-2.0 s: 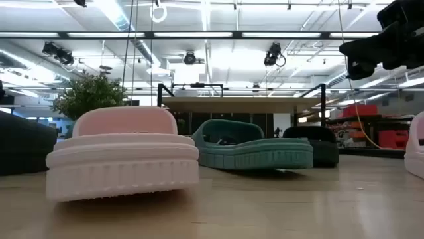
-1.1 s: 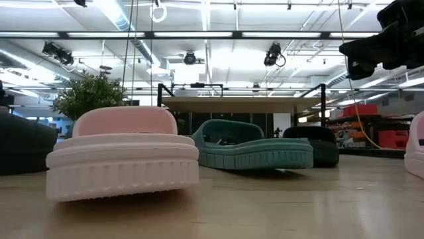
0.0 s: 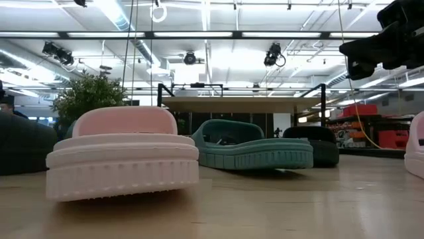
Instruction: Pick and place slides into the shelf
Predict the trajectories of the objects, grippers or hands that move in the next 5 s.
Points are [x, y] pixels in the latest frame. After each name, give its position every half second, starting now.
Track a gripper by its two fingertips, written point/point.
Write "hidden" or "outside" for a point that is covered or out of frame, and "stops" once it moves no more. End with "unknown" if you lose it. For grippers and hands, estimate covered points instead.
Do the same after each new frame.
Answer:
robot's left gripper: outside [108, 2]/outside outside outside outside [131, 48]/[128, 44] [126, 51]/[122, 51] [93, 51]/[85, 47] [66, 98]/[52, 100] [85, 115]/[68, 121] [95, 122]/[80, 131]
robot's right gripper: [343, 46]/[340, 48] [343, 46]/[340, 48] [340, 48]/[338, 50] [338, 50]/[336, 51] [338, 45]/[336, 47] [338, 43]/[336, 44] [336, 46]/[329, 51] [334, 52]/[328, 57] stops

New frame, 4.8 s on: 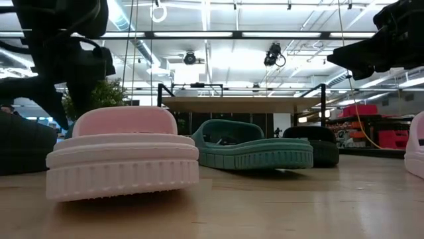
green slide sandal: [86, 141] hidden hidden hidden hidden hidden hidden [103, 87] [162, 45] [190, 49] [190, 82]
robot's left gripper: [84, 123]/[67, 130] [105, 116]/[96, 123] [105, 119]/[100, 124] [104, 120]/[90, 131] [114, 127]/[104, 137] [120, 135]/[114, 144] [115, 134]/[114, 135] [133, 70]/[133, 71] [176, 26]/[177, 26] [192, 46]/[192, 47] [191, 82]/[191, 83]

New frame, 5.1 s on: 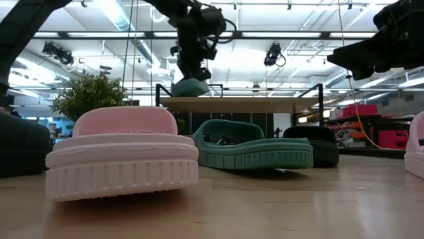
green slide sandal: [190, 88] [188, 91] [189, 90] [189, 90] [189, 90] [189, 90] [189, 90] [189, 90] [188, 90] [186, 90] [180, 90]
wooden shelf with black frame: [239, 119] [235, 119] [235, 119] [235, 119] [235, 119] [235, 119] [235, 119] [235, 119] [235, 119] [232, 119] [227, 119]
robot's left gripper: [191, 86]/[191, 86] [192, 89]/[193, 90] [193, 87]/[195, 91] [196, 82]/[198, 87] [207, 74]/[208, 80] [230, 74]/[230, 75] [232, 83]/[232, 83] [223, 90]/[223, 90] [216, 93]/[217, 93] [212, 95]/[213, 95] [206, 97]/[206, 97]

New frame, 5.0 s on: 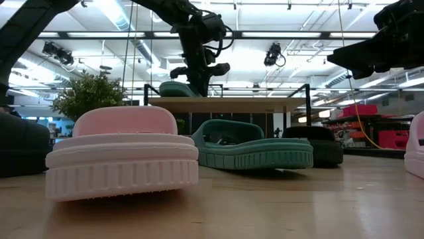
green slide sandal: [250, 146] [250, 146] [250, 146] [250, 146] [250, 146] [250, 146] [247, 145] [240, 143] [240, 80] [227, 19] [234, 34]
robot's left gripper: [206, 97]/[206, 97] [207, 96]/[209, 96] [214, 61]/[216, 60] outside [230, 51]/[233, 47] [229, 113]/[235, 119] [225, 123]/[231, 132] [224, 124]/[224, 125] [224, 64]/[225, 64] [222, 7]/[222, 7] [214, 26]/[214, 27]

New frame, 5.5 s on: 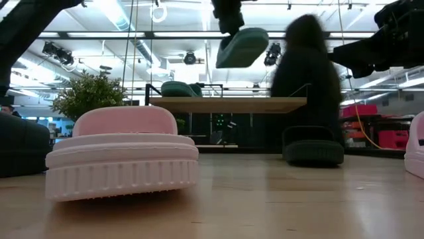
green slide sandal: [242, 48] [229, 77] [228, 88] [232, 86] [220, 89] stops
robot's left gripper: [239, 38]/[239, 38] [231, 66]/[231, 67] [225, 86]/[225, 87] [228, 73]/[230, 77] [229, 68]/[230, 70] [225, 71]/[225, 72] [244, 65]/[245, 65] [241, 65]/[241, 65] [232, 73]/[233, 73] [215, 83]/[215, 83] [218, 90]/[218, 90]

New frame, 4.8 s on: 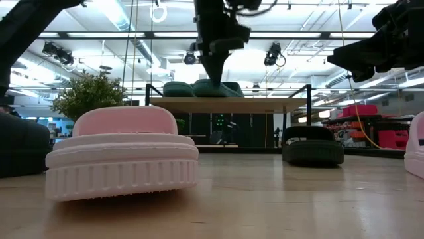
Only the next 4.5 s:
robot's left gripper: [217, 87]/[217, 87] [218, 91]/[218, 91] [228, 89]/[228, 89] [227, 43]/[228, 44] outside outside stops
robot's right gripper: [334, 52]/[327, 58] [334, 51]/[327, 58] [333, 39]/[327, 45] [329, 27]/[329, 28] [301, 3]/[301, 3] [263, 52]/[263, 52] [254, 92]/[254, 92] [249, 100]/[249, 100] [239, 104]/[239, 104] [230, 97]/[230, 97]

